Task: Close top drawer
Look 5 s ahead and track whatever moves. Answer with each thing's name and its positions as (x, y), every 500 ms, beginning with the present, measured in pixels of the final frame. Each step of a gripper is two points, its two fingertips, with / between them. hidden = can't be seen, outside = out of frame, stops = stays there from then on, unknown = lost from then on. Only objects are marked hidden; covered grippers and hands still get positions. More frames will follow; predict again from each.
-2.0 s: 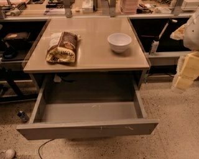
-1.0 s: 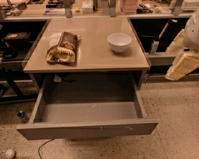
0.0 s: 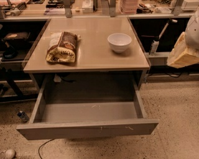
grey top drawer: (88, 105) (88, 105) (88, 105) (88, 105) (88, 105) (88, 105) (88, 105) (88, 105) (88, 105) (88, 103) (88, 98)
robot gripper with yellow fingers: (168, 62)/(169, 65) (160, 88)/(162, 91) (153, 114)/(154, 116) (148, 121)/(149, 124) (137, 133)/(137, 136) (128, 138)/(128, 141) (123, 138)/(123, 141) (123, 135)/(123, 138) (123, 132)/(123, 135) (124, 128)/(122, 140) (126, 116)/(122, 156)

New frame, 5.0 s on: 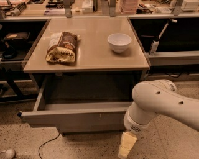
grey top drawer: (88, 98) (88, 97) (88, 96) (88, 96) (88, 96) (88, 96) (88, 96) (88, 96) (88, 96) (88, 89) (88, 88)
robot gripper with yellow fingers: (126, 116)/(122, 156) (125, 120)/(122, 151) (123, 124)/(122, 145) (123, 131)/(122, 135) (120, 125)/(119, 128) (116, 118)/(116, 121) (116, 116)/(115, 119) (116, 116)/(115, 119) (117, 111)/(114, 128) (118, 100)/(113, 136) (118, 103)/(113, 134)

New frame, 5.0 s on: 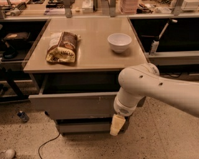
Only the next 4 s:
grey top drawer: (88, 88) (88, 88) (88, 88) (88, 88) (88, 88) (88, 88) (88, 88) (88, 86) (88, 82)
robot gripper with yellow fingers: (118, 103)/(113, 134) (116, 113)/(115, 124) (116, 115)/(115, 118) (115, 112)/(115, 114) (113, 105)/(113, 108) (112, 100)/(112, 103) (113, 100)/(113, 103) (113, 97)/(112, 107) (114, 87)/(110, 118)

